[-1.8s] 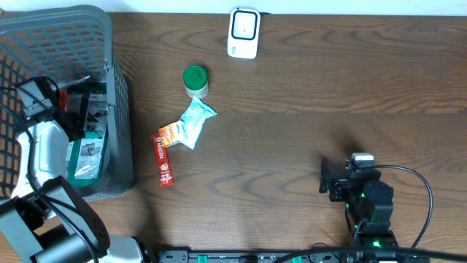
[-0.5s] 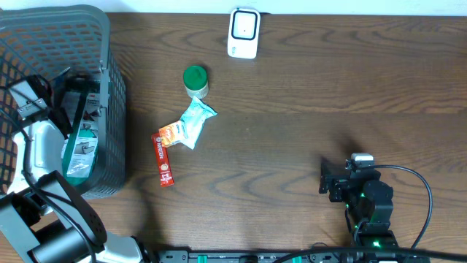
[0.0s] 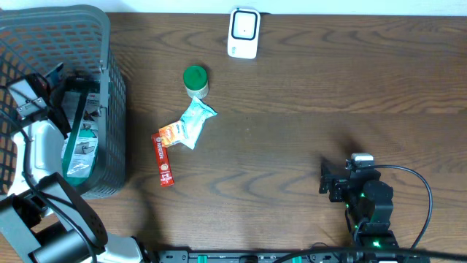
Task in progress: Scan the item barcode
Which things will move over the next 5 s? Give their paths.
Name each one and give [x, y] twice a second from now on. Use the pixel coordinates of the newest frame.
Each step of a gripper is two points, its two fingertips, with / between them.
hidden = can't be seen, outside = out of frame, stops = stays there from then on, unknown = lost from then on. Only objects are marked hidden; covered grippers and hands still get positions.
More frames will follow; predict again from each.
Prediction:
packaged red dustpan with white card: [50, 93] [50, 91] [53, 88] [42, 81] [30, 75] [16, 68] [9, 62] [20, 61] [49, 66] [80, 70] [111, 75]
robot's left gripper: [38, 128]/[46, 126] [42, 126]/[49, 125] [45, 119]/[52, 118] [44, 118]/[51, 116] [27, 108]/[34, 106] [8, 103]/[16, 101] outside/[8, 105] [14, 108]/[23, 105] [39, 99]/[49, 97] [68, 90]/[77, 90] [95, 88]/[103, 90]

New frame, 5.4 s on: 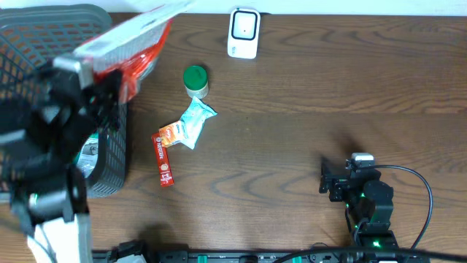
packaged red dustpan with white card: [125, 60] [208, 62] [212, 88] [219, 110] [218, 119] [223, 122] [226, 126] stops
light teal packet: [195, 123] [195, 123] hidden [191, 121] [182, 117] [179, 115] [179, 115] [179, 115] hidden [179, 115] [179, 115]
small orange packet: [173, 134] [173, 134] hidden [172, 140] [165, 145] [161, 144] [161, 144] [161, 144] hidden [161, 144] [161, 144]
robot's left gripper: [117, 67]/[124, 69] [187, 71]/[193, 73] [190, 96]/[195, 98] [202, 120]/[206, 122] [193, 132]/[208, 141] [203, 134]/[226, 148] [226, 139]/[252, 153] [212, 89]/[247, 103] [89, 56]/[139, 52] [17, 105]/[56, 91] [69, 135]/[100, 127]

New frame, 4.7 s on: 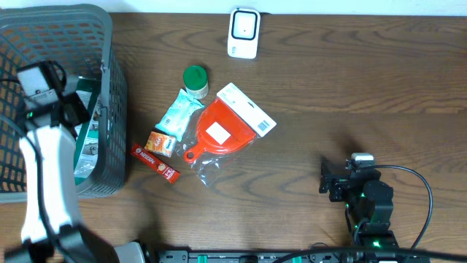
grey plastic basket: [57, 104] [59, 102] [59, 102] [50, 108] [42, 113] stops
green and white 3M pouch: [77, 132] [82, 131] [82, 131] [66, 139] [53, 145] [53, 146] [53, 146] [51, 145] [49, 144] [46, 143] [44, 143]
robot's left gripper: [39, 124]/[74, 112] [81, 132]/[112, 132] [77, 130]/[108, 133] [54, 133]/[86, 136] [16, 135]/[54, 126] [54, 140]/[89, 138] [55, 139]/[89, 140] [38, 140]/[74, 142] [23, 142]/[59, 145] [33, 144]/[45, 145] [46, 148]/[53, 148]

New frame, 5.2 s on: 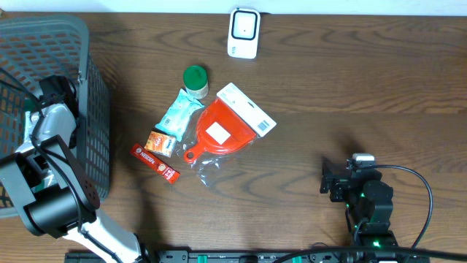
green and white 3M pouch: [43, 142] [33, 133] [19, 115] [12, 95] [51, 73] [125, 75] [198, 95] [207, 122] [208, 131] stops
robot's left gripper: [49, 148]/[56, 147] [38, 132]/[40, 132] [20, 113]/[22, 112] [5, 94]/[7, 92] [33, 55]/[37, 54] [147, 59]/[150, 60] [185, 111]/[187, 113] [205, 124]/[206, 125] [210, 131]/[211, 132] [203, 119]/[206, 121] [207, 117]/[212, 120]

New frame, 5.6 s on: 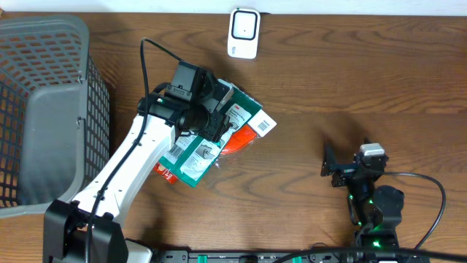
green and white 3M pouch: [209, 133] [209, 133] [209, 133] [209, 133] [209, 133] [209, 133] [209, 133] [209, 133] [209, 133] [207, 134] [199, 140]
robot's left gripper: [211, 117]/[228, 127] [171, 91]/[197, 96] [151, 96]/[178, 98] [151, 97]/[178, 97] [149, 96]/[177, 97] [148, 96]/[176, 97] [148, 97]/[176, 98] [145, 100]/[173, 101] [140, 100]/[169, 100] [138, 101]/[167, 101] [136, 101]/[165, 101]
robot's right gripper: [325, 143]/[362, 139] [309, 151]/[340, 143] [301, 170]/[325, 170] [291, 152]/[311, 152] [278, 155]/[297, 154] [249, 134]/[269, 130] [244, 127]/[263, 123] [236, 123]/[255, 117] [236, 120]/[256, 114] [230, 119]/[248, 115] [217, 123]/[234, 117]

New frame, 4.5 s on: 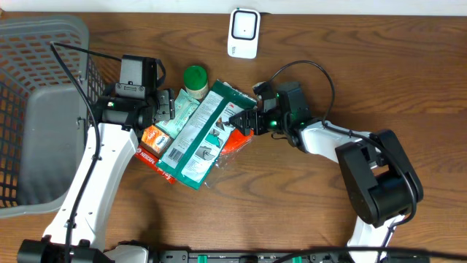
green and white 3M pouch: [207, 134] [199, 140] [189, 149] [192, 149] [193, 149] [186, 154] [181, 159] [190, 154] [238, 119] [239, 123] [240, 124]
red Nescafe stick sachet: [155, 164] [151, 167] [144, 170] [144, 170] [144, 170] [140, 174] [135, 177] stops
robot's left gripper: [138, 101]/[167, 101] [136, 101]/[165, 101] [133, 104]/[162, 104] [131, 104]/[161, 104] stops
robot's right gripper: [230, 119]/[248, 115] [217, 123]/[234, 117] [220, 129]/[225, 127] [227, 123]/[236, 121] [217, 130]/[229, 126] [211, 139]/[222, 136] [212, 144]/[216, 143] [220, 131]/[220, 131] [273, 98]/[273, 98] [266, 106]/[277, 109] [266, 118]/[278, 124]

